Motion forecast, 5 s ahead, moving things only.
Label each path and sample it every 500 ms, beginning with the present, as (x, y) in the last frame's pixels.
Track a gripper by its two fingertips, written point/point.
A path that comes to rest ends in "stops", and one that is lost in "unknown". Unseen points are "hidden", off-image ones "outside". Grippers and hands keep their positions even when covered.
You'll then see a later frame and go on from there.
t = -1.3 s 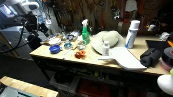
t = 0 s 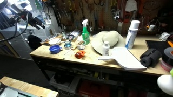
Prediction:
thin dark pen: (65, 42) (65, 42) (65, 42) (65, 42) (65, 42) (65, 42) (65, 42) (65, 41) (65, 41) (62, 40) (56, 40)
gripper: (45, 28)/(40, 29) (48, 29)/(43, 31) (52, 38)/(51, 38) (54, 39)/(53, 39) (57, 41)/(57, 38) (62, 41)/(61, 38) (67, 40)/(65, 37) (67, 42)/(66, 40) (67, 41)/(67, 41) (67, 36)/(66, 36) (54, 38)/(54, 37)

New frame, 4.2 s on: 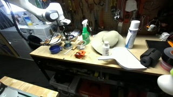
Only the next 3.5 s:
thin dark pen: (65, 41) (59, 40) (53, 39) (48, 40) (48, 43) (49, 47) (49, 50) (50, 50)
gripper: (68, 40)/(67, 40) (63, 36)/(63, 36) (51, 38)/(51, 38) (48, 40)/(47, 40) (43, 45)/(42, 45) (45, 50)/(44, 49) (49, 50)/(48, 49) (51, 49)/(50, 48)

